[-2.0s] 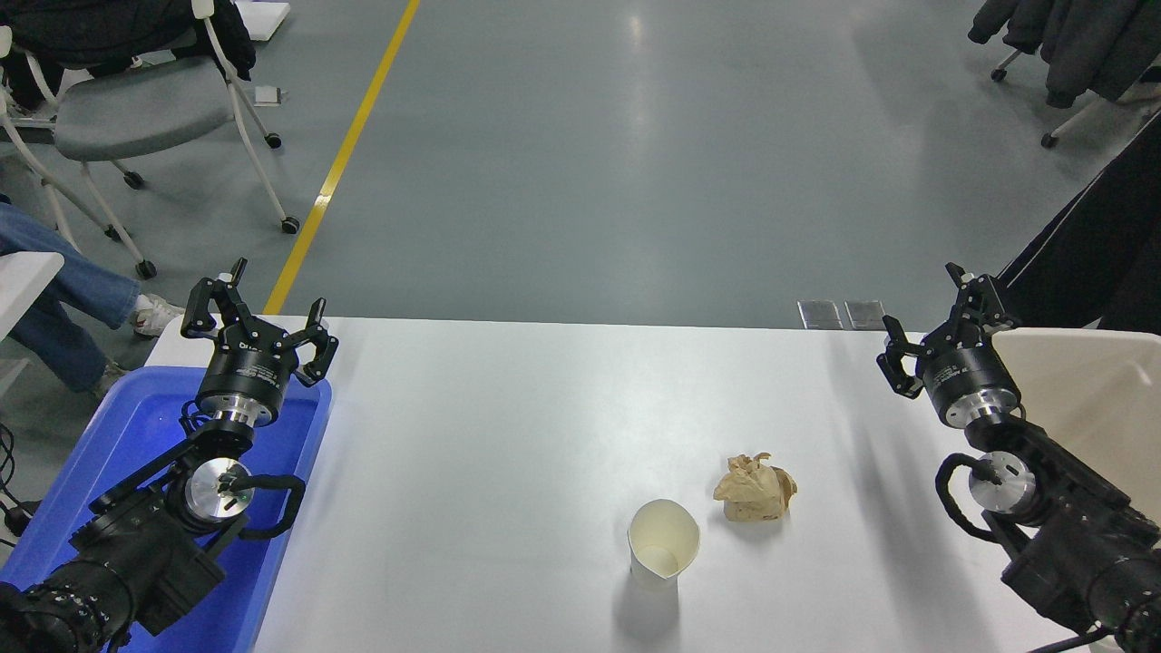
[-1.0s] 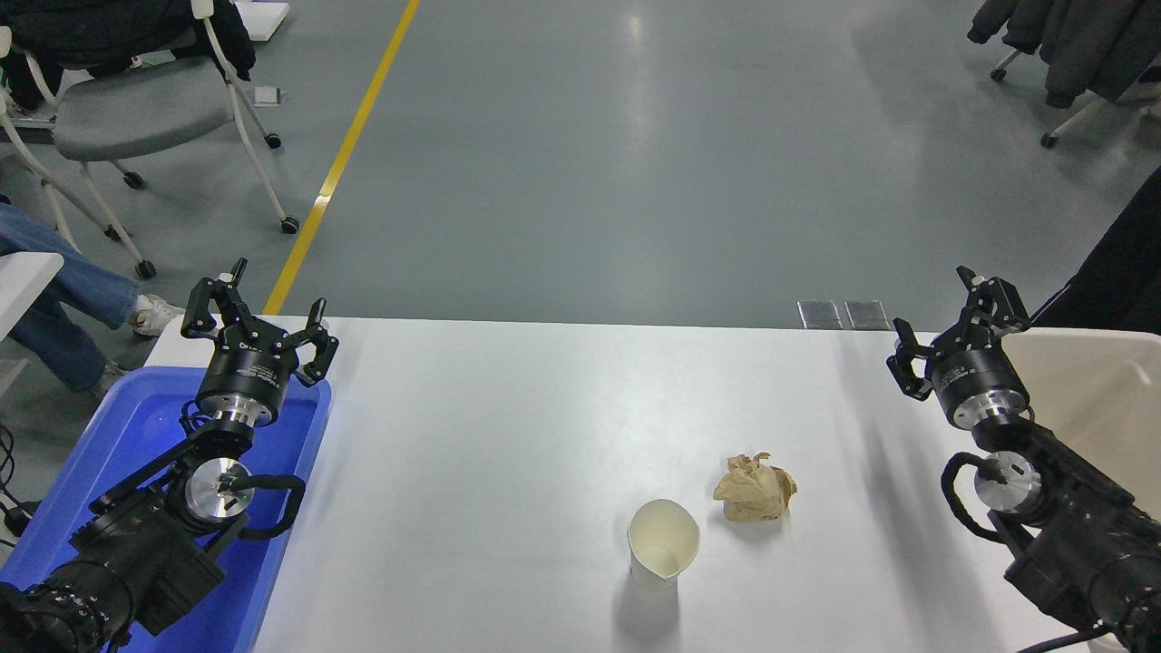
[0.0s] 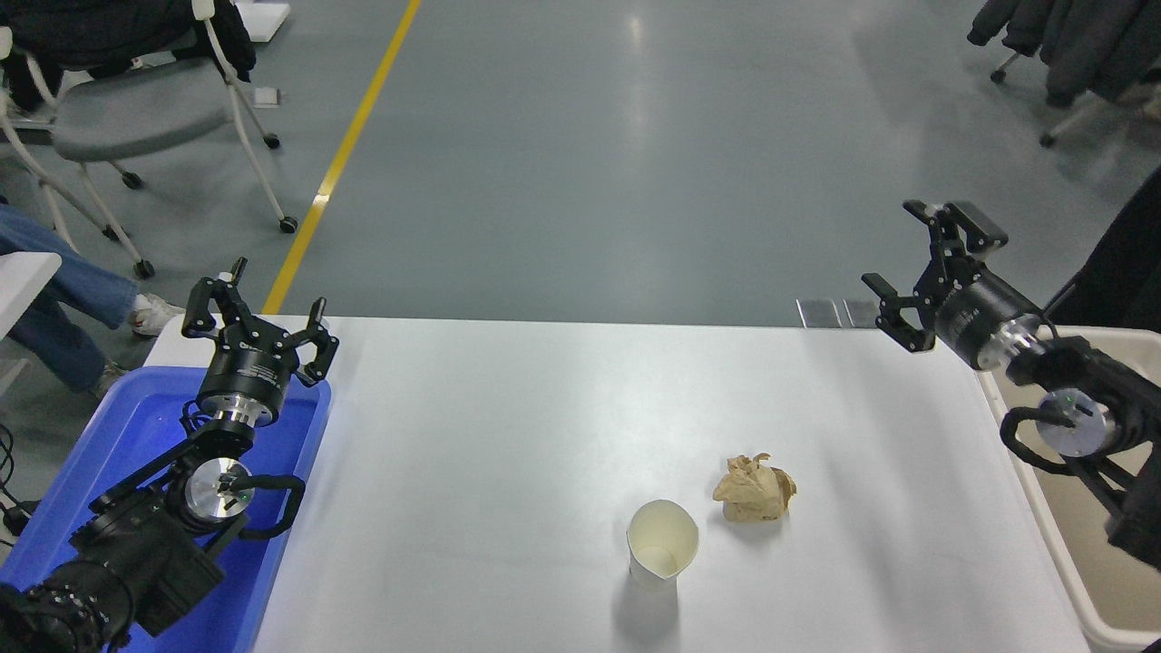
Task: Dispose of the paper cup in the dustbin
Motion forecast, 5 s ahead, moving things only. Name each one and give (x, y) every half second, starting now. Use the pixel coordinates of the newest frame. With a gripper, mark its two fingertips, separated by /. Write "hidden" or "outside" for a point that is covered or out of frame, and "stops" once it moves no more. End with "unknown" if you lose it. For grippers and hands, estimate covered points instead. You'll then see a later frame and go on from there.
white paper cup: (662, 542) (662, 542) (662, 542) (662, 542) (662, 542) (662, 541) (662, 527) (660, 459) (680, 364) (736, 302) (873, 271)
robot's right gripper: (906, 196)/(867, 264) (746, 221)/(777, 269) (666, 411)/(718, 389) (648, 542)/(689, 490) (639, 544)/(674, 499) (661, 521)/(661, 521) (666, 512)/(666, 512) (659, 451)/(659, 451) (685, 338)/(685, 338) (723, 284)/(723, 284) (886, 248)/(886, 248)

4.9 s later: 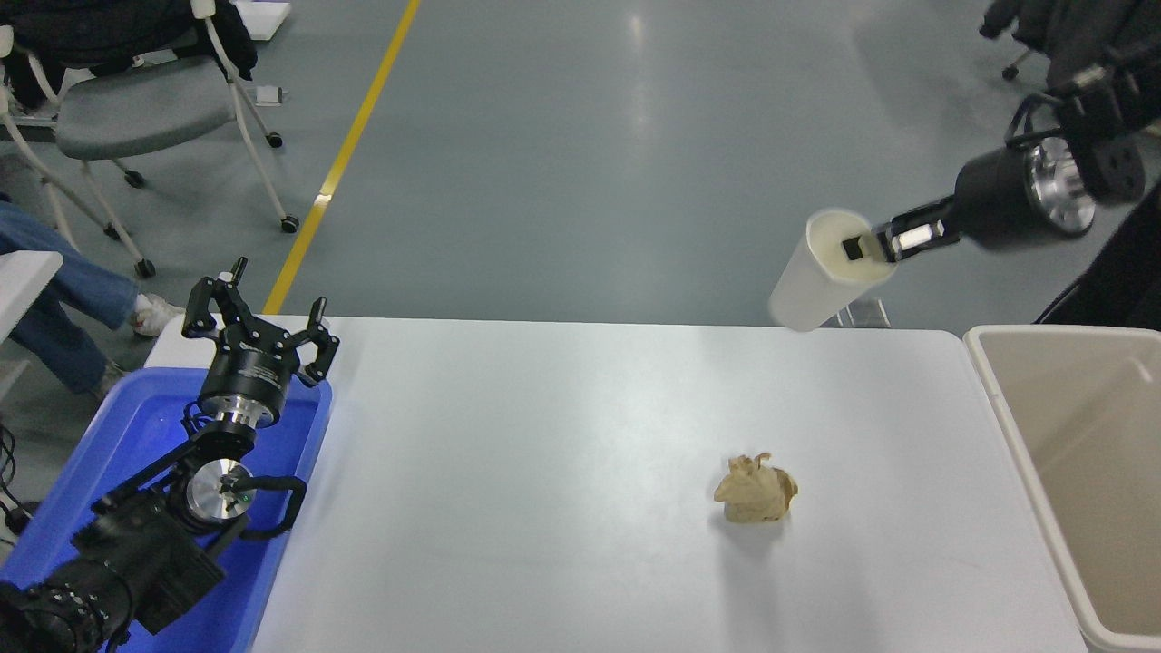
white paper cup: (827, 268) (1059, 283) hidden hidden hidden (1137, 486) hidden hidden hidden hidden hidden
robot's right gripper: (835, 255)/(835, 255) (1094, 270)/(1094, 270) outside outside outside outside outside outside outside/(1139, 442) (1041, 241)/(986, 300) (994, 209)/(925, 255)

